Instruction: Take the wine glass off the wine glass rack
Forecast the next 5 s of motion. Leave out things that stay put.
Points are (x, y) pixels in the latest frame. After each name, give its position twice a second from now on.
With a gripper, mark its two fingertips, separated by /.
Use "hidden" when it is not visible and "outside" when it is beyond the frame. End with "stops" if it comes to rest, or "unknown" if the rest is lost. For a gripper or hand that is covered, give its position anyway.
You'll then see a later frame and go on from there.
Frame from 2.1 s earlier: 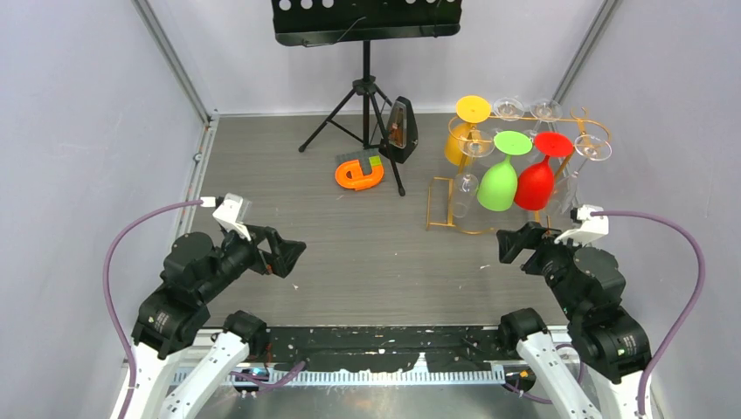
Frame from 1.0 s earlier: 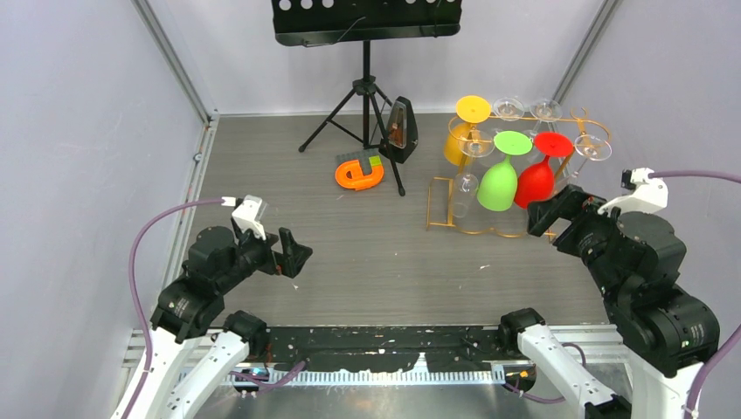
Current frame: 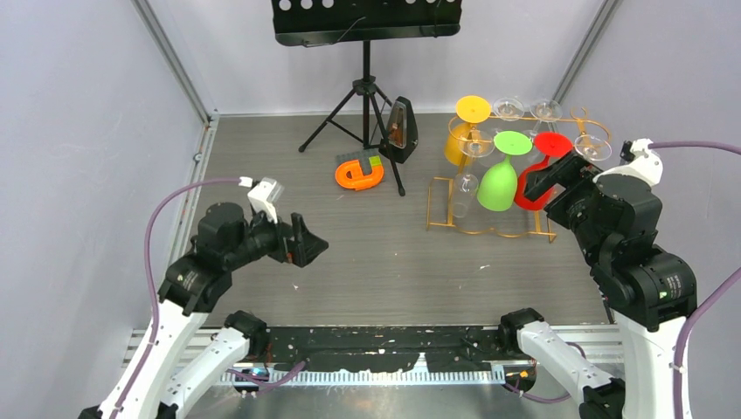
robot's left gripper: (300, 232)/(327, 242) (334, 200)/(357, 203) (379, 150)/(405, 149) (407, 121)/(435, 114) (422, 128)/(448, 119) (434, 134)/(457, 124) (447, 128)/(460, 122) (454, 128)/(460, 125) (458, 127)/(458, 127) stops
robot's right gripper: (530, 173)/(564, 194) (511, 205)/(545, 212) (486, 239)/(517, 238) (484, 250)/(514, 248) (484, 252)/(514, 249) (485, 252)/(515, 249) (486, 255)/(517, 253) (487, 257)/(518, 254) (487, 257)/(518, 255) (490, 255)/(521, 253) (492, 252)/(524, 250)

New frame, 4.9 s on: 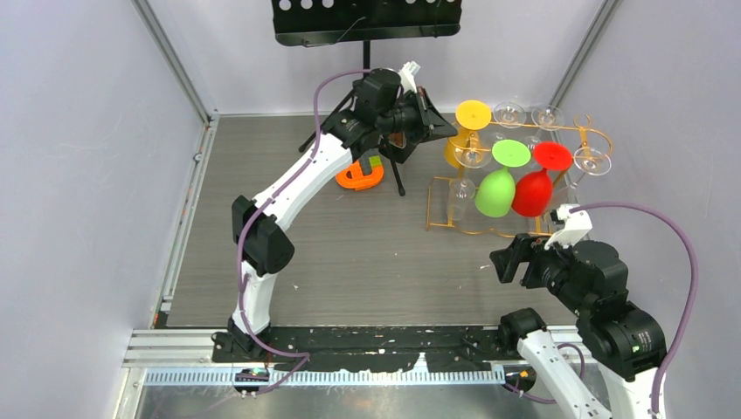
gold wire wine glass rack: (516, 177) (514, 177) (507, 178) (491, 181) (467, 188) (441, 197) (419, 205) stops
clear wine glass: (572, 191) (571, 190) (563, 190) (547, 193) (524, 198) (500, 203) (478, 208) (474, 208) stops
robot's left gripper: (454, 131)/(455, 130) (451, 131)/(452, 131) (442, 135)/(443, 134) (423, 146)/(424, 145) (398, 160)/(398, 160) (364, 172)/(365, 172) (343, 185)/(343, 184) (337, 185)/(338, 185) (338, 185)/(339, 185) stops
robot's right gripper: (492, 253)/(524, 251) (493, 251)/(524, 249) (491, 250)/(523, 248) (493, 248)/(526, 246) (490, 247)/(521, 244) (490, 246)/(522, 242) (500, 235)/(535, 233) (514, 207)/(525, 207) (519, 175)/(523, 176) (511, 164)/(515, 165) (502, 163)/(506, 163)

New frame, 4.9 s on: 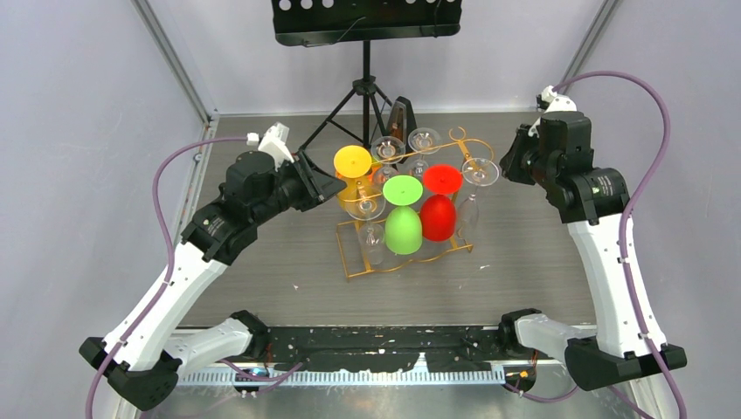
robot's left gripper: (338, 186)/(344, 183) (338, 185)/(346, 181) (336, 185)/(346, 181) (331, 182)/(342, 178) (324, 180)/(338, 175) (322, 173)/(326, 172) (329, 169)/(329, 169) (332, 172)/(333, 171) (334, 173)/(335, 172) (334, 173)/(334, 172) (337, 178)/(338, 178)
robot's right gripper: (503, 162)/(507, 163) (495, 162)/(499, 163) (492, 162)/(495, 163) (499, 169)/(502, 170) (502, 173)/(505, 174) (507, 180)/(510, 181) (512, 185)/(515, 185) (502, 161)/(502, 161) (493, 155)/(493, 155) (490, 157)/(491, 157) (485, 153)/(486, 154)

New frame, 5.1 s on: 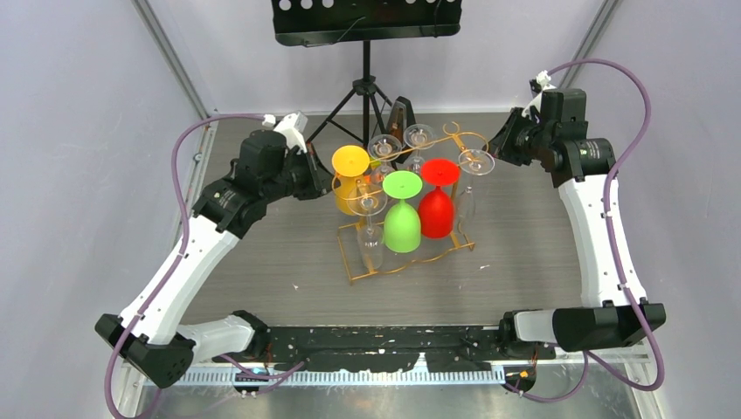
clear wine glass: (469, 194) (470, 188) (471, 184) stops
robot's left gripper: (339, 182)/(339, 182) (349, 192)/(350, 191) (356, 199)/(357, 199) (362, 208)/(363, 208) (366, 213)/(366, 213) (356, 210)/(359, 210) (336, 211)/(350, 211) (308, 219)/(344, 223) (292, 223)/(329, 231) (287, 227)/(323, 237) (285, 226)/(321, 237)
robot's right gripper: (484, 150)/(485, 150) (482, 142)/(483, 142) (479, 135)/(479, 135) (475, 125)/(475, 125) (468, 122)/(469, 122) (474, 109)/(483, 113) (495, 114)/(519, 124) (496, 143)/(521, 152) (490, 161)/(512, 174) (492, 148)/(503, 162) (491, 142)/(498, 154)

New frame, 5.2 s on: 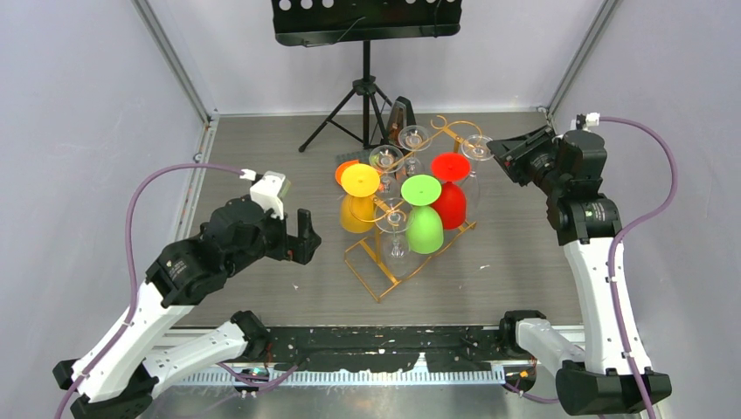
clear wine glass: (472, 181) (478, 179) (485, 183) (492, 189) (501, 189) (508, 180) (498, 147) (441, 129) (386, 133) (354, 139) (336, 143)
robot's left gripper: (282, 228)/(319, 238) (279, 230)/(316, 240) (275, 231)/(312, 241) (269, 230)/(305, 240) (267, 227)/(302, 240) (278, 221)/(306, 240) (304, 205)/(323, 224) (317, 183)/(331, 188) (329, 177)/(340, 176) (335, 179)/(344, 177) (337, 180)/(345, 177)
robot's right gripper: (491, 144)/(494, 151) (492, 146)/(493, 147) (503, 147)/(503, 148) (508, 156)/(509, 157) (515, 168)/(516, 169) (528, 167)/(529, 167) (511, 138)/(512, 137) (444, 133)/(445, 131) (381, 168)/(382, 166) (361, 185)/(361, 182) (326, 208)/(326, 205)

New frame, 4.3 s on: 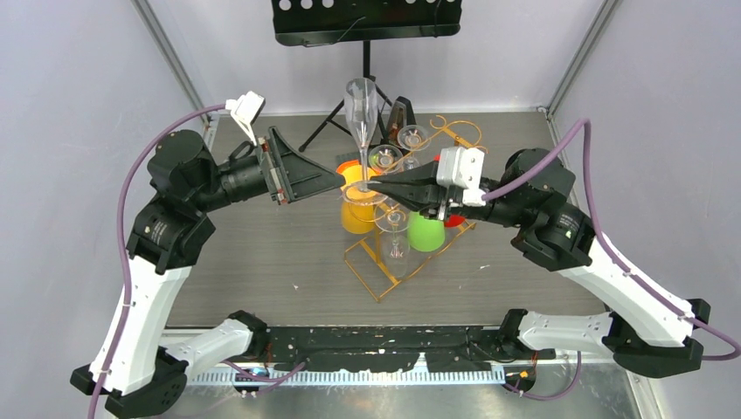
clear wine glass: (362, 138) (344, 141) (326, 144) (320, 153) (321, 164) (322, 203) (315, 245) (309, 267) (310, 270) (312, 270) (326, 273)
robot's left gripper: (333, 179)/(343, 177) (337, 181)/(345, 178) (338, 179)/(342, 178) (340, 180)/(340, 180) (335, 196)/(335, 196) (321, 239)/(322, 239) (310, 277)/(311, 278) (303, 295)/(303, 296) stops
robot's right gripper: (370, 181)/(370, 178) (339, 197)/(340, 194) (324, 207)/(324, 204) (327, 211)/(328, 207) (364, 212)/(378, 164) (366, 200)/(381, 154) (365, 232)/(371, 185) (363, 259)/(357, 212) (346, 267)/(339, 235) (348, 272)/(341, 250) (336, 266)/(335, 262)

